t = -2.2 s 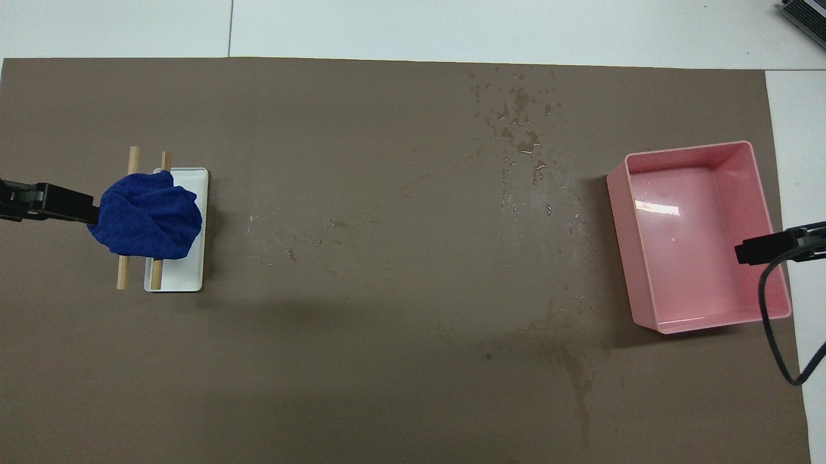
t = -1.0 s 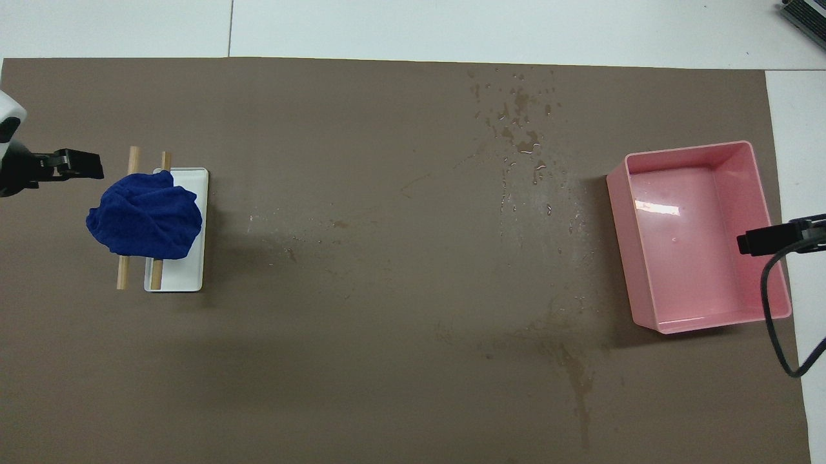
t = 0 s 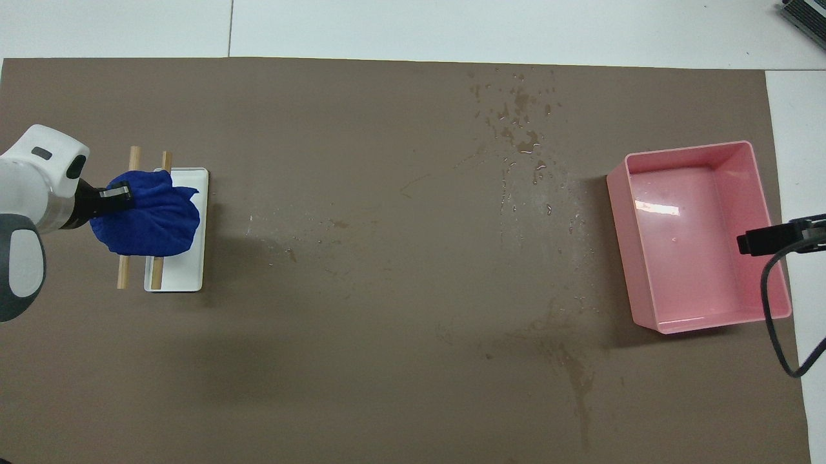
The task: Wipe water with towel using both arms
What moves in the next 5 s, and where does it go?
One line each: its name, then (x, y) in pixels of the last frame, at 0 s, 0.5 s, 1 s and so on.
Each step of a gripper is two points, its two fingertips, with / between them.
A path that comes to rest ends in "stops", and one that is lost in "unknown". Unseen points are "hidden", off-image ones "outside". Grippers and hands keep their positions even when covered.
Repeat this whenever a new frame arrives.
blue towel: (146, 213) (142, 200) (193, 181) (272, 199) (364, 215) (407, 209) (430, 216) (448, 228) (451, 236) (447, 240) (449, 254)
robot's left gripper: (126, 202)/(108, 208) (122, 185)/(111, 191) (165, 167)/(161, 179) (300, 194)/(296, 208) (353, 204)/(349, 218) (365, 192)/(363, 206) (420, 208)/(420, 222) (440, 211)/(440, 226) (444, 212)/(444, 227) (442, 210)/(443, 225) (429, 190)/(429, 242)
robot's right gripper: (819, 235)/(745, 245) (819, 235)/(745, 245) (821, 239)/(748, 248) (813, 240)/(740, 251) (766, 217)/(702, 207) (576, 210)/(552, 148) (473, 206)/(476, 135) (445, 239)/(447, 172) (437, 253)/(436, 192) (428, 241)/(427, 212) (424, 248)/(422, 239)

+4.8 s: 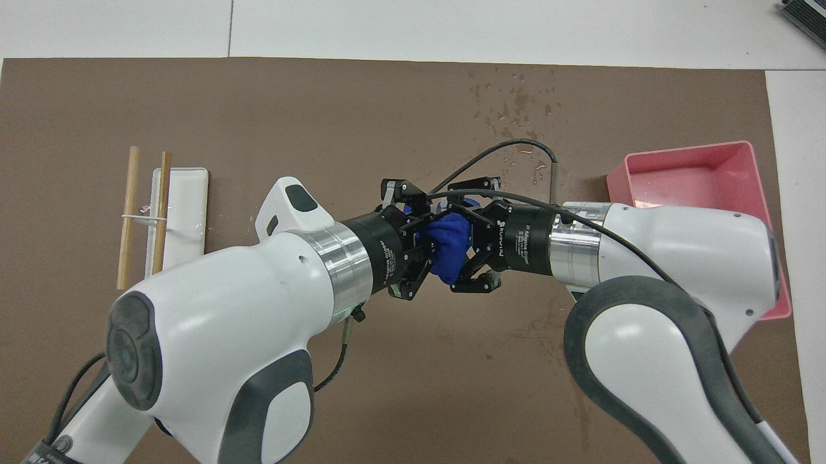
blue towel: (447, 241) (453, 273) (563, 235) (547, 166) (538, 146) (495, 130) (458, 139) (504, 121) (528, 107) (535, 102) (506, 106)
robot's left gripper: (437, 200)/(439, 230) (358, 142)/(346, 208) (232, 134)/(189, 176) (161, 183)/(93, 189) (168, 193)/(100, 191) (155, 201)/(86, 199) (126, 213)/(50, 206) (131, 219)/(58, 213) stops
robot's right gripper: (426, 241)/(425, 221) (465, 272)/(459, 267) (554, 231)/(547, 229) (541, 173)/(535, 173) (531, 146)/(526, 147) (492, 135)/(486, 135) (460, 143)/(454, 142) (509, 127)/(503, 129) (531, 110)/(526, 113) (536, 103)/(531, 106) (490, 111)/(486, 111)

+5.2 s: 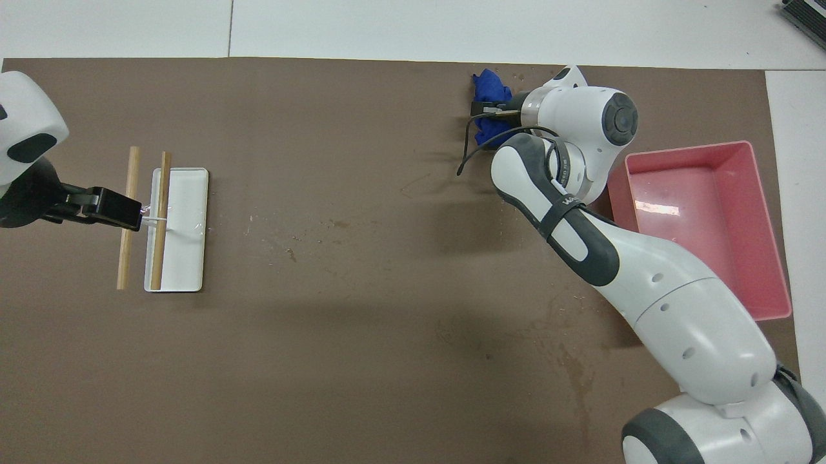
blue towel: (493, 108) (465, 117) (458, 139) (475, 156) (508, 162) (566, 157) (626, 151) (664, 167) (671, 200) (665, 215) (665, 215)
robot's right gripper: (468, 113)/(464, 113) (449, 120)/(445, 119) (456, 148)/(452, 148) (478, 170)/(474, 171) (520, 172)/(517, 175) (574, 168)/(570, 171) (669, 162)/(664, 166) (697, 189)/(693, 191) (713, 182)/(677, 203) (719, 176)/(657, 189) (712, 181)/(650, 189)

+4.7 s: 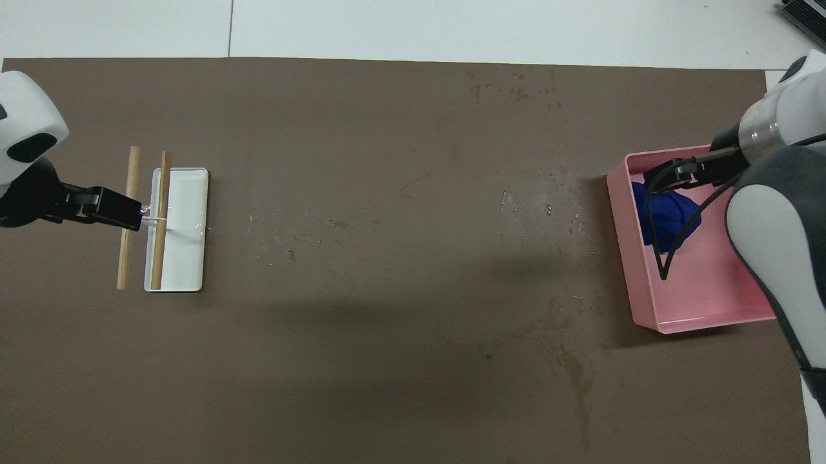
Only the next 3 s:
robot's right gripper: (712, 180)/(650, 190) (707, 182)/(646, 189) (732, 174)/(668, 180) (704, 173)/(641, 180) (753, 202)/(684, 206) stops

